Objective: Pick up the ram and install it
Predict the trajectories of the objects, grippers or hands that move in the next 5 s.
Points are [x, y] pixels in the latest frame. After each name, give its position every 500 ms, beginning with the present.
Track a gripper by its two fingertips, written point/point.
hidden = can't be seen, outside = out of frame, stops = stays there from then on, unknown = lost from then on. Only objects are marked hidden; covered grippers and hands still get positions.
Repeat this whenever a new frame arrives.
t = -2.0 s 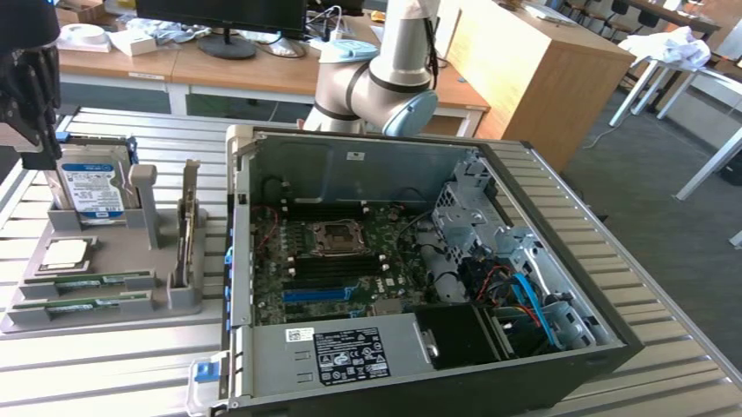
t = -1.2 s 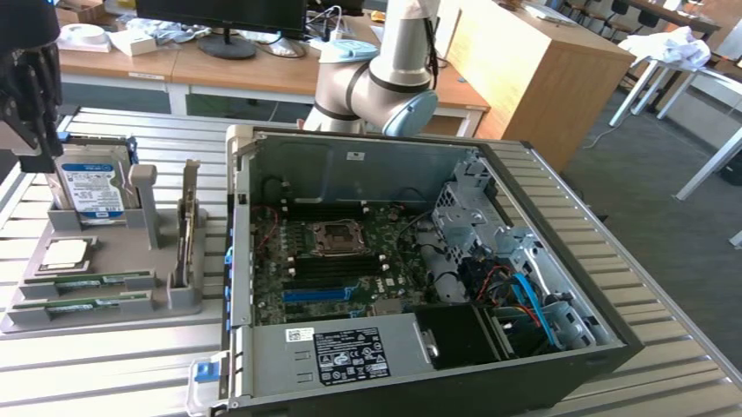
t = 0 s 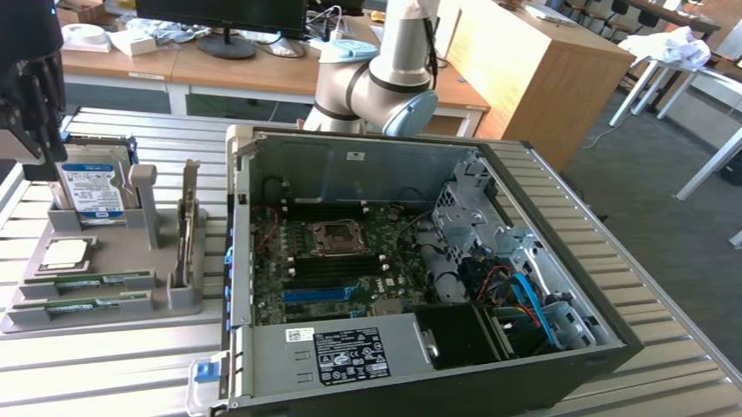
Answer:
gripper: [55, 161]/[46, 179] [57, 169]/[49, 186] [60, 175]/[52, 193] [62, 181]/[54, 198] [64, 185]/[56, 203] [65, 190]/[58, 207] [67, 194]/[59, 211] [68, 197]/[61, 215] [69, 201]/[62, 218] stops

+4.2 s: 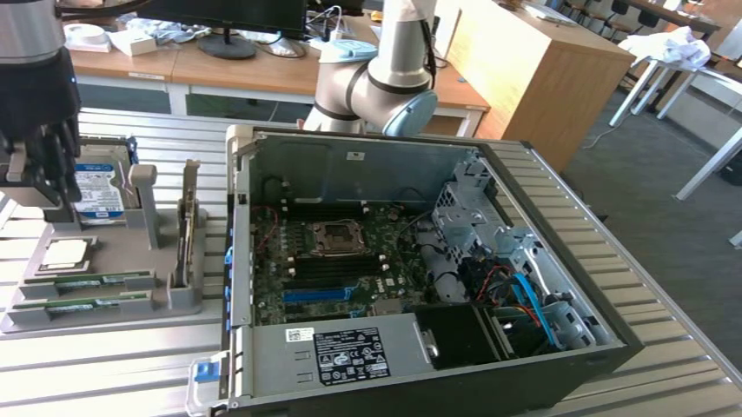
gripper: [70, 202]/[63, 219] [71, 204]/[64, 222] [72, 206]/[65, 224] [72, 208]/[65, 226] [73, 211]/[66, 229] [75, 214]/[68, 232] [76, 217]/[69, 235] [77, 220]/[70, 238] [79, 226]/[72, 243] stops

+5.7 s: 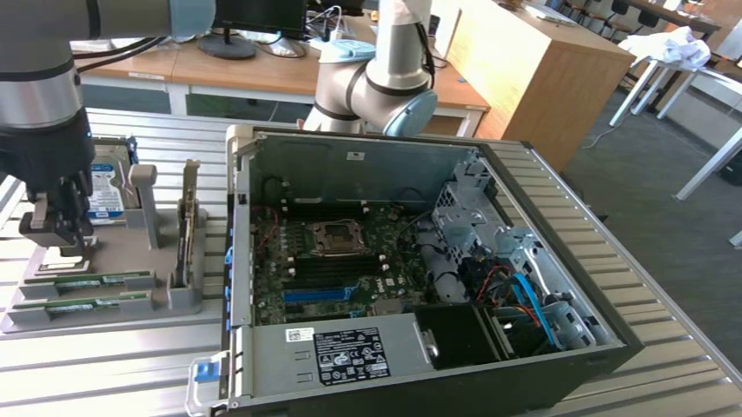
gripper: [83, 236]/[77, 254] [84, 240]/[78, 257] [85, 242]/[79, 260] [85, 242]/[79, 260] [84, 245]/[78, 263] [82, 249]/[76, 268] [80, 254]/[74, 273] [78, 258]/[71, 278] [76, 262]/[69, 282] stops

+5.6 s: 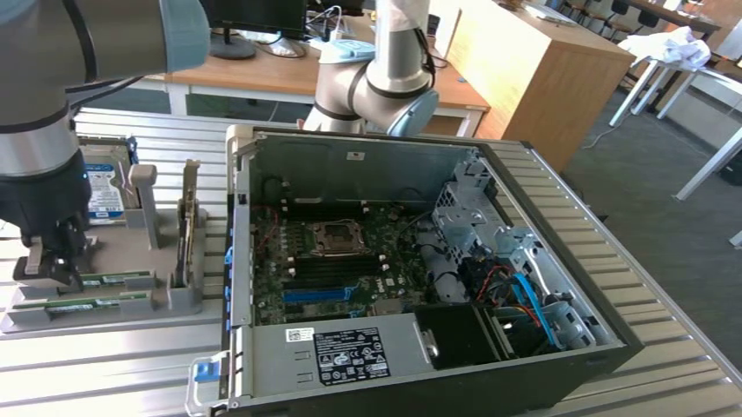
gripper: [80, 271]/[73, 291] [81, 275]/[75, 294] [83, 278]/[77, 298] [83, 279]/[77, 299] [82, 282]/[76, 302] [82, 283]/[76, 303] [83, 286]/[77, 306] [84, 288]/[79, 308] stops

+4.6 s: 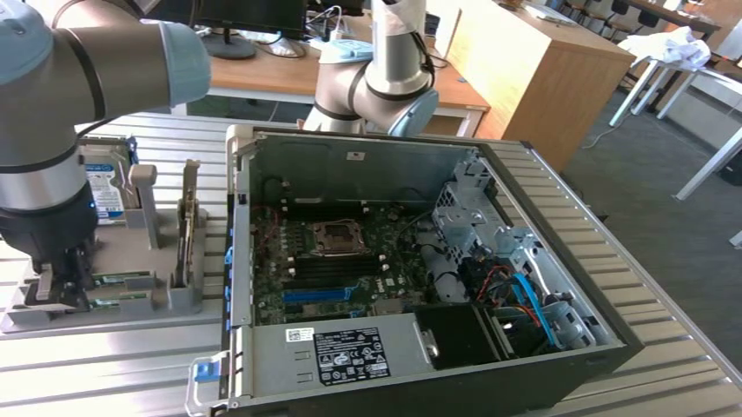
gripper: [86, 290]/[80, 310] [88, 290]/[83, 309] [92, 290]/[87, 309] [95, 290]/[90, 309] [100, 290]/[95, 309] stops

